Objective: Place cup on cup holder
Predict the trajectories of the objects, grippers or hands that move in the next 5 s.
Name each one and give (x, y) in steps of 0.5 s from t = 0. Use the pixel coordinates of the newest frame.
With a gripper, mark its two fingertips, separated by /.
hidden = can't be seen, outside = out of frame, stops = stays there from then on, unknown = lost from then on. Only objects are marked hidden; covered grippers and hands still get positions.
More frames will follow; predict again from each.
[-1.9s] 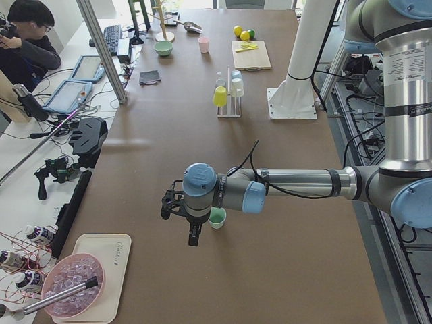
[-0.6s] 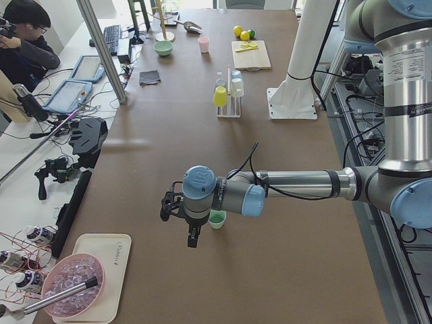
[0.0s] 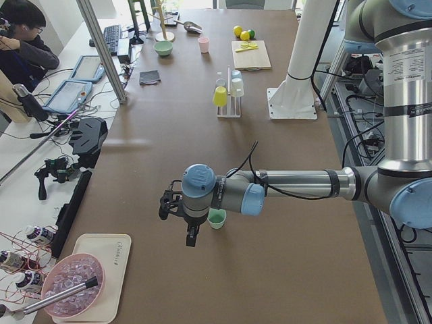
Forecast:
robot's left gripper: (192, 240)/(196, 216) (189, 240)/(194, 215) (182, 233)/(184, 208) (181, 228)/(178, 203) (185, 235)/(178, 210) (187, 239)/(175, 215) (165, 232)/(162, 205) (157, 217)/(162, 194) (160, 206)/(168, 186) (158, 206)/(170, 188) (157, 201)/(171, 185)

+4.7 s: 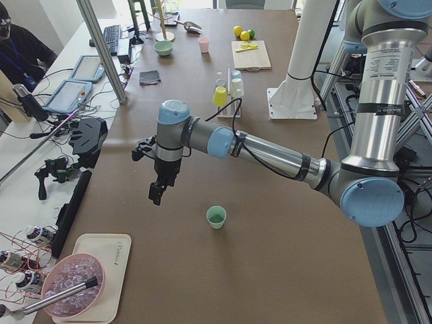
robot's left gripper: (157, 204)/(170, 187) (158, 197)/(173, 183) (164, 194)/(181, 183) (179, 191)/(197, 185) (190, 187)/(209, 183) (191, 176)/(211, 175) (195, 179)/(215, 178) (195, 190)/(215, 189) (197, 198)/(217, 196) (201, 211)/(221, 209) (207, 216)/(227, 214)
robot's right gripper: outside outside outside outside outside (204, 3)/outside (199, 16)/(198, 10) (196, 28)/(194, 21) (197, 36)/(193, 28) (200, 40)/(194, 33) (202, 43)/(194, 38)

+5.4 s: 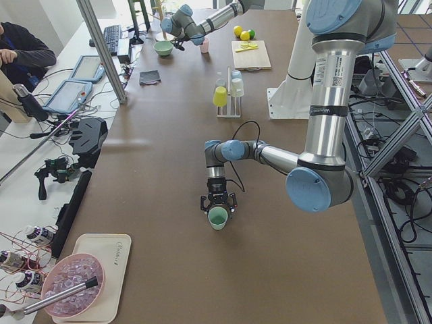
green cup: (217, 218) (219, 219) (220, 221) (221, 223) (221, 222) (221, 221) (212, 210) (184, 180) (179, 163) (178, 152) (177, 143)
robot's left gripper: (210, 220)/(230, 218) (210, 223)/(230, 221) (212, 228)/(232, 227) (213, 230)/(233, 229) (214, 232)/(233, 230) (212, 227)/(228, 226) (192, 209)/(209, 209) (170, 184)/(186, 184) (164, 167)/(180, 168) (165, 155)/(180, 155) (165, 141)/(179, 141)

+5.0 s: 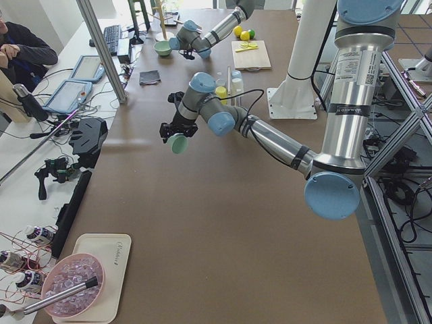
green cup: (177, 143) (177, 140) (187, 129) (198, 117) (213, 105) (232, 86) (240, 77) stops
pink cup: hidden hidden hidden hidden (182, 36) (173, 37) (169, 37) (168, 36) (172, 39) (180, 47) (188, 54)
robot's left gripper: (165, 141)/(179, 141) (165, 136)/(180, 136) (167, 131)/(181, 131) (179, 121)/(192, 121) (208, 99)/(221, 100) (229, 82)/(242, 84) (233, 69)/(246, 71) (234, 66)/(246, 68) (236, 72)/(248, 73) (237, 71)/(249, 72) (233, 73)/(245, 73)
robot's right gripper: (209, 45)/(200, 42) (208, 44)/(200, 41) (205, 41)/(199, 39) (198, 34)/(191, 31) (186, 35)/(180, 32) (179, 38)/(172, 36) (175, 37)/(167, 35) (176, 36)/(167, 33) (177, 43)/(169, 39) (188, 51)/(179, 47) (192, 56)/(184, 54)

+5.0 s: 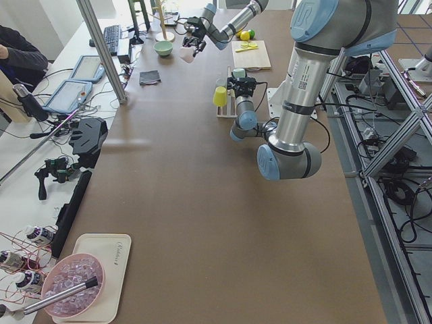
green cup: (239, 78) (239, 80) (238, 83) (238, 87) (238, 91) (238, 94) (238, 96) (238, 97) hidden hidden hidden
pink cup: (188, 54) (193, 59) (199, 64) (205, 67) (212, 70) (217, 71) (218, 70) (219, 70) (219, 76) stops
robot's left gripper: (233, 73)/(245, 73) (231, 75)/(243, 75) (232, 77)/(244, 77) (233, 78)/(245, 78) (231, 78)/(247, 78) (231, 77)/(247, 77) (227, 75)/(244, 74) (222, 77)/(239, 76) (209, 87)/(226, 85) (201, 104)/(219, 102) (202, 145)/(219, 138)
robot's right gripper: (192, 56)/(184, 54) (193, 59)/(184, 57) (204, 65)/(193, 65) (213, 67)/(202, 67) (220, 71)/(209, 72) (224, 70)/(213, 71) (225, 70)/(214, 70) (224, 69)/(213, 70) (226, 67)/(211, 68) (223, 62)/(208, 62) (213, 53)/(199, 53)

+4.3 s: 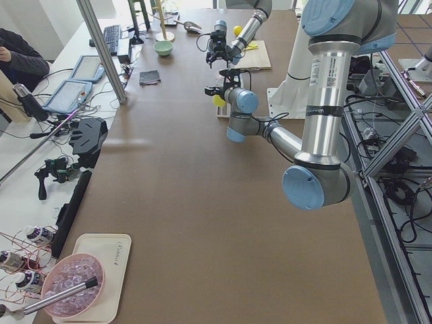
robot's left gripper: (203, 95)/(221, 93) (200, 125)/(217, 121) (208, 163)/(222, 152) (209, 183)/(220, 168) (208, 203)/(210, 181) (206, 226)/(206, 201) (206, 244)/(203, 218) (203, 241)/(201, 215) (202, 241)/(205, 215) stops
robot's right gripper: (225, 66)/(210, 66) (219, 57)/(204, 57) (204, 45)/(193, 46) (196, 35)/(193, 33) (196, 23)/(198, 18) (198, 11)/(202, 5) (203, 0)/outside outside outside stops

